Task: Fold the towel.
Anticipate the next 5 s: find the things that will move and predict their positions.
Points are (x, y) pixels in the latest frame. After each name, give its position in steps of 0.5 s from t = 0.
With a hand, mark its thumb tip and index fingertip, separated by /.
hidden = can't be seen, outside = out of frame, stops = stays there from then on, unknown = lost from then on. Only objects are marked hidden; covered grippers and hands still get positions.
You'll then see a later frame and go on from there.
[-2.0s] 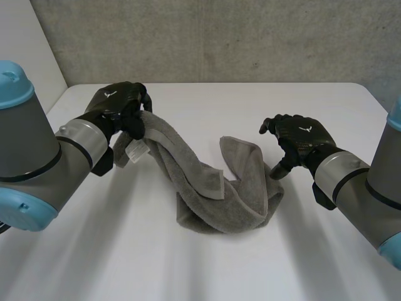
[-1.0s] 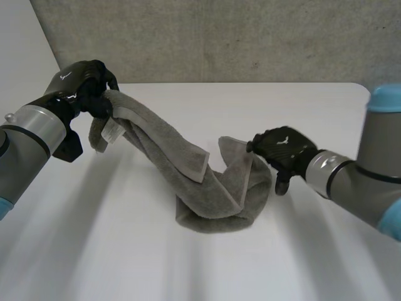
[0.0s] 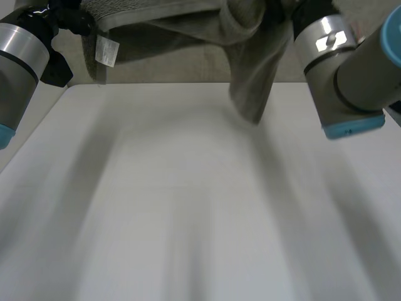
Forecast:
gray towel: (194, 33) (195, 91) (196, 150) (197, 197) (197, 193) (197, 190) (195, 91) (198, 138) (208, 161) stops
left robot hand: (86, 30)/(93, 5) (107, 83)/(117, 44) (127, 135)/(141, 83) (146, 179)/(162, 119) (158, 187)/(172, 142) (169, 195)/(182, 165) (113, 66)/(116, 44) (107, 151)/(116, 131) (106, 180)/(117, 161) (106, 184)/(118, 164) (107, 185)/(118, 164)
right robot hand: (271, 22)/(258, 3) (262, 83)/(243, 57) (253, 143)/(228, 110) (245, 191)/(216, 153) (241, 186)/(216, 156) (238, 180)/(217, 158) (278, 75)/(264, 47) (279, 163)/(259, 136) (300, 185)/(280, 152) (317, 211)/(295, 175) (320, 210)/(300, 180)

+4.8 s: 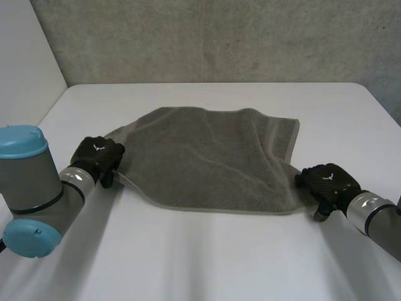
gray towel: (210, 162) (210, 159) (216, 144) (226, 141) (229, 133) (222, 78) (222, 86) (227, 135) (232, 184) stops
left robot hand: (107, 185)/(118, 164) (107, 185)/(118, 164) (107, 183)/(117, 164) (93, 170)/(103, 149) (64, 78)/(73, 54) (80, 41)/(87, 20) (90, 56)/(97, 36) (95, 104)/(103, 86) (100, 153)/(110, 135) (107, 159)/(114, 122) (111, 162)/(116, 108)
right robot hand: (319, 218)/(298, 183) (321, 199)/(303, 176) (348, 159)/(335, 137) (372, 144)/(361, 122) (399, 83)/(383, 63) (378, 33)/(370, 19) (367, 48)/(359, 34) (363, 105)/(350, 89) (359, 162)/(341, 144) (355, 156)/(341, 122) (352, 144)/(339, 93)

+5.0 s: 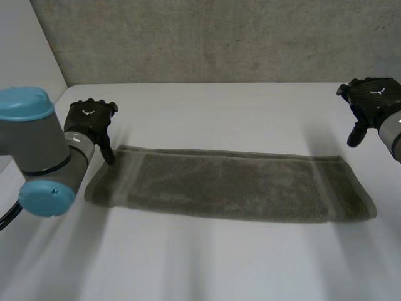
gray towel: (230, 185) (230, 185) (244, 184) (253, 189) (255, 192) (250, 193) (250, 193) (250, 192) (228, 195) (218, 198) (220, 200)
left robot hand: (111, 162)/(116, 108) (119, 183)/(130, 123) (118, 184)/(130, 124) (121, 172)/(131, 110) (139, 162)/(151, 96) (195, 178)/(217, 111) (231, 205)/(255, 145) (195, 205)/(202, 148) (163, 192)/(167, 132) (159, 169)/(162, 105) (180, 200)/(186, 141)
right robot hand: (352, 144)/(339, 93) (350, 224)/(331, 177) (383, 212)/(367, 188) (294, 179)/(276, 152) (236, 172)/(218, 137) (261, 201)/(241, 155) (305, 224)/(282, 182) (319, 226)/(300, 193) (235, 230)/(212, 202) (226, 205)/(203, 157) (251, 206)/(234, 152)

